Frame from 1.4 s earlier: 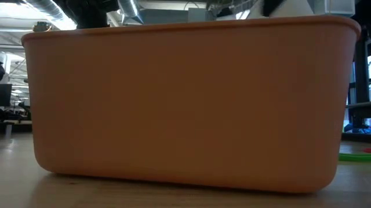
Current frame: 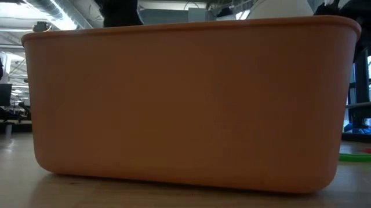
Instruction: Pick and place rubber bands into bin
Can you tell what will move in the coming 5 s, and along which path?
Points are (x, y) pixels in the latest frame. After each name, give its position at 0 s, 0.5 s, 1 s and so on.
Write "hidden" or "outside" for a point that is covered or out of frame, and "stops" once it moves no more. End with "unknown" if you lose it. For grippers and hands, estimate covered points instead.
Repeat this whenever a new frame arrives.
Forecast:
orange plastic bin: (191, 104) (191, 104) (191, 104) (191, 104) (191, 104) (191, 104) (191, 104) (191, 104) (191, 104) (187, 102) (180, 99)

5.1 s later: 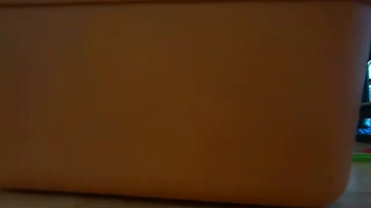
orange plastic bin: (179, 99) (179, 99) (179, 99) (180, 99) (180, 99) (180, 99) (177, 96) (165, 79) (168, 97) (173, 100) (173, 100)

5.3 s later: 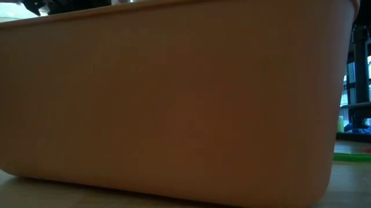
orange plastic bin: (173, 100) (173, 100) (173, 100) (182, 99) stops

